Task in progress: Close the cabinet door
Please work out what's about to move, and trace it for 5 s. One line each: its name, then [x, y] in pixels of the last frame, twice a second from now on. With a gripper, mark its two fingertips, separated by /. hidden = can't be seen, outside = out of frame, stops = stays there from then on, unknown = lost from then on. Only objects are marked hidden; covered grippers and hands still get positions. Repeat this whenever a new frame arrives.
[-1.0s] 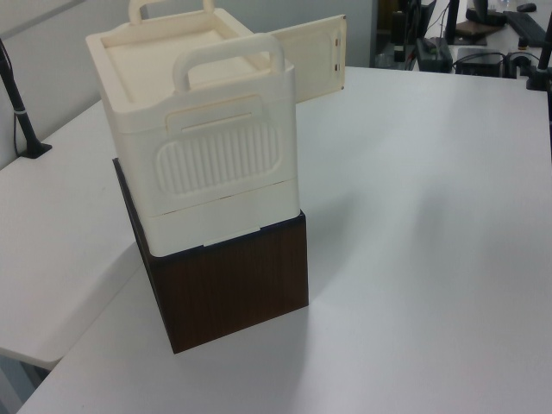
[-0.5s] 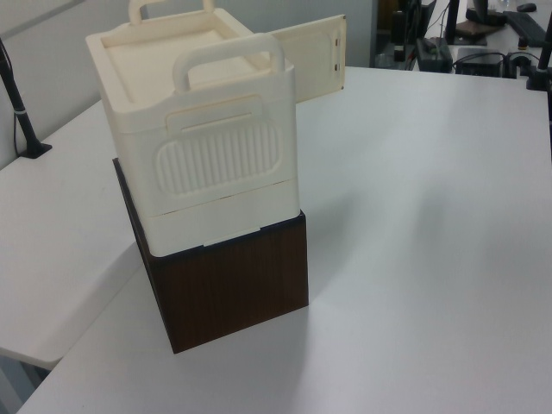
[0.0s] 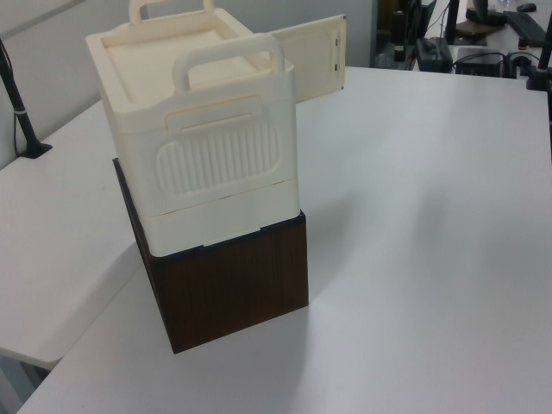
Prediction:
cream plastic cabinet door: [295, 65] [295, 65] [295, 65] [295, 65] [295, 65] [299, 68] [308, 84] [299, 95] hidden hidden hidden
gripper: [411, 42]/[401, 59] [409, 52]/[405, 58] [395, 51]/[395, 51] [350, 6]/[350, 6] outside [325, 15]/[325, 16] [332, 29]/[332, 29] [318, 64]/[318, 64] [286, 72]/[286, 72] [332, 98]/[332, 98] [385, 70]/[385, 70]

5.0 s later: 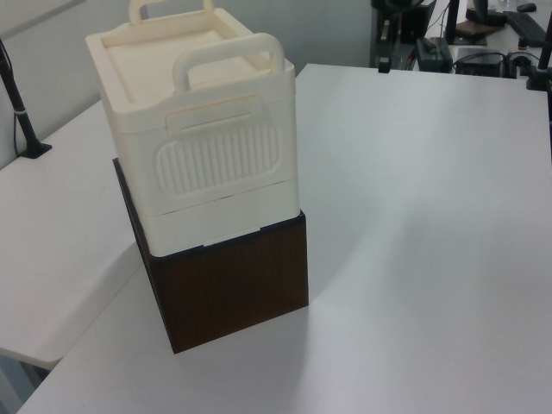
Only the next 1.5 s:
gripper: [386, 70]/[385, 70] [406, 64]/[405, 66] [413, 50]/[403, 67] [415, 46]/[405, 65]

